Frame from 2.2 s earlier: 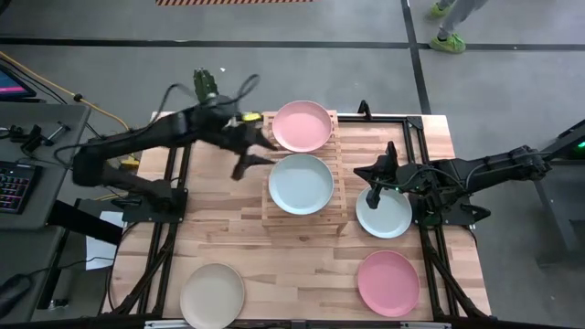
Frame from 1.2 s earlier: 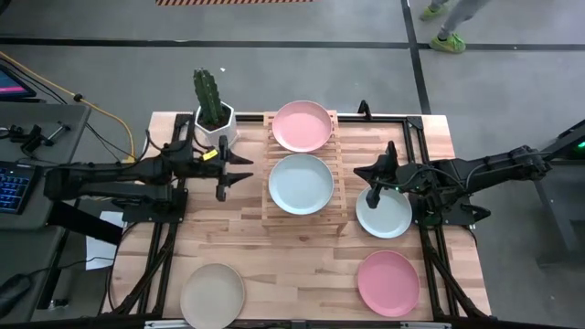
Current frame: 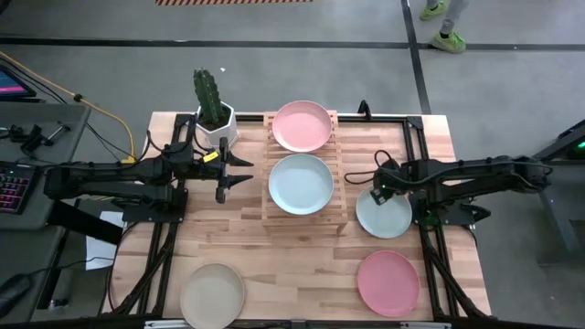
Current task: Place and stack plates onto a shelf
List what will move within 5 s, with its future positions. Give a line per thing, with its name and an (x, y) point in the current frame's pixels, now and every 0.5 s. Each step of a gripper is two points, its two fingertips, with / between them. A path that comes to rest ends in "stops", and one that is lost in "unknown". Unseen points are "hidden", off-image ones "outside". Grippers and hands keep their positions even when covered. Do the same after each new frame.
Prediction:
light blue plate: (384, 212) (384, 212) (375, 202) (367, 193) (372, 184) (377, 176) (379, 169) (368, 170) stops
robot's right gripper: (382, 189)/(391, 184) (385, 192)/(394, 187) (385, 193)/(393, 189) (389, 189)/(389, 189) (387, 186)/(387, 186) (397, 165)/(397, 165) (401, 155)/(401, 155) (408, 147)/(408, 147) (393, 161)/(393, 161) (389, 167)/(396, 168) (382, 170)/(390, 171)

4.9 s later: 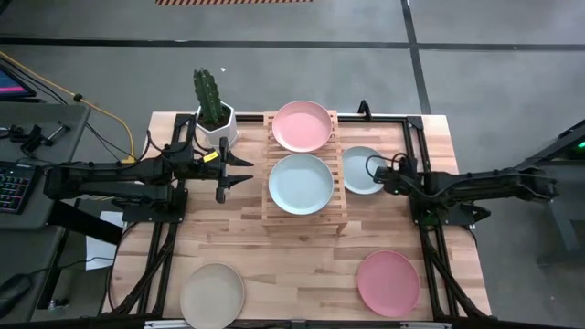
light blue plate: (364, 170) (364, 170) (365, 167) (370, 154) (361, 139) (330, 151) (309, 170) (304, 178) (301, 182) stops
robot's right gripper: (381, 169)/(389, 171) (383, 171)/(391, 173) (388, 168)/(389, 168) (390, 155)/(390, 155) (409, 123)/(409, 123) (349, 139)/(349, 139) (330, 148)/(330, 148) (327, 153)/(327, 153) (321, 157)/(326, 152) (344, 168)/(349, 161) (373, 169)/(380, 163)

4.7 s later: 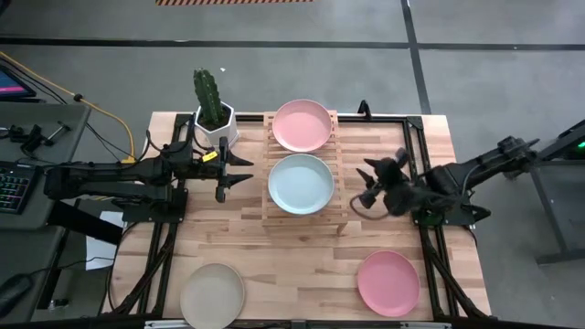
beige plate: (212, 296) (212, 296) (212, 296) (212, 296) (212, 296) (212, 296) (212, 296) (212, 296) (214, 295) (217, 289) (261, 214)
robot's left gripper: (254, 165)/(253, 175) (254, 165)/(253, 175) (254, 165)/(253, 175) (254, 165)/(253, 175) (254, 176)/(252, 185) (247, 240)/(241, 250) (241, 264)/(236, 272) (239, 269)/(233, 277) (236, 273)/(235, 274) (235, 258)/(235, 258) (256, 177)/(256, 177)
robot's right gripper: (357, 168)/(363, 161) (370, 168)/(377, 162) (344, 160)/(347, 151) (351, 173)/(352, 164) stops

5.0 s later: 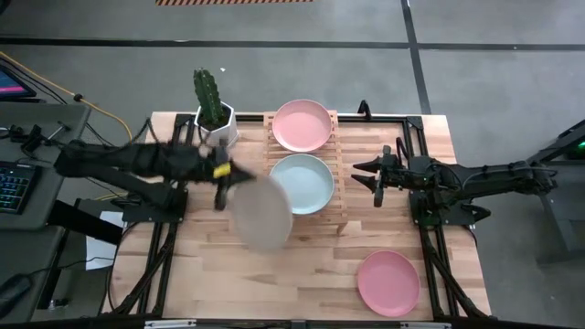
beige plate: (261, 214) (297, 179) (298, 180) stops
pink plate: (388, 283) (388, 283) (388, 283) (388, 283) (388, 283) (388, 283) (388, 283) (386, 282) (385, 280) (373, 286) (340, 274)
robot's left gripper: (256, 177)/(256, 177) (285, 147)/(285, 147) (290, 149)/(291, 150) (290, 145)/(292, 152) (271, 141)/(272, 153) (256, 168)/(254, 179) stops
robot's right gripper: (352, 175)/(353, 168) (353, 174)/(355, 167) (353, 175)/(355, 168) (353, 175)/(355, 168) (352, 175)/(354, 168) (368, 223)/(370, 219) (381, 251)/(384, 245) (385, 256)/(387, 249) (389, 254)/(389, 252) (383, 259)/(383, 259) (350, 250)/(350, 250)

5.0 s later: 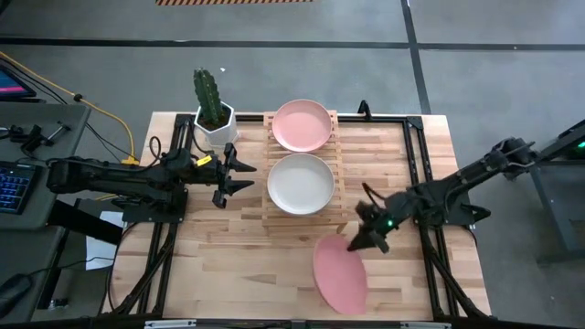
pink plate: (340, 274) (323, 191) (306, 106) (300, 119) (301, 122) stops
robot's left gripper: (257, 170)/(255, 181) (256, 170)/(254, 181) (251, 169)/(249, 180) (251, 170)/(250, 181) (252, 170)/(250, 181) (252, 170)/(250, 181) (253, 165)/(253, 176) (251, 156)/(252, 167) (251, 163)/(251, 173) (245, 176)/(243, 186) (233, 188)/(230, 199)
robot's right gripper: (350, 250)/(350, 250) (338, 162)/(338, 162) (335, 98)/(335, 98) (324, 107)/(324, 107) (323, 112)/(326, 110) (323, 115)/(329, 110) (352, 123)/(358, 116) (361, 145)/(366, 137) (362, 144)/(366, 137) (360, 145)/(365, 138) (363, 150)/(368, 144)

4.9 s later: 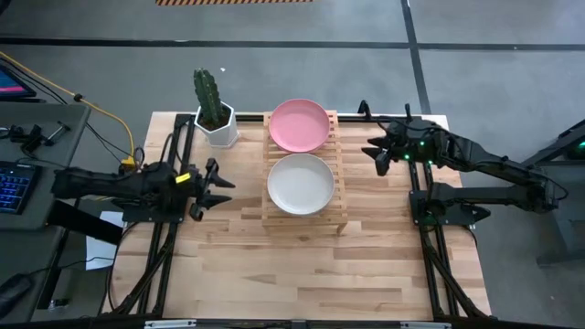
robot's left gripper: (235, 187)/(232, 198) (231, 189)/(228, 200) (232, 190)/(229, 201) (233, 195)/(230, 205) stops
robot's right gripper: (362, 149)/(367, 142) (364, 152)/(369, 145) (364, 152)/(369, 145) (365, 153)/(370, 146) (365, 153)/(370, 146) (367, 156)/(372, 149) (365, 171)/(365, 170) (353, 184)/(353, 184) (360, 186)/(360, 186) stops

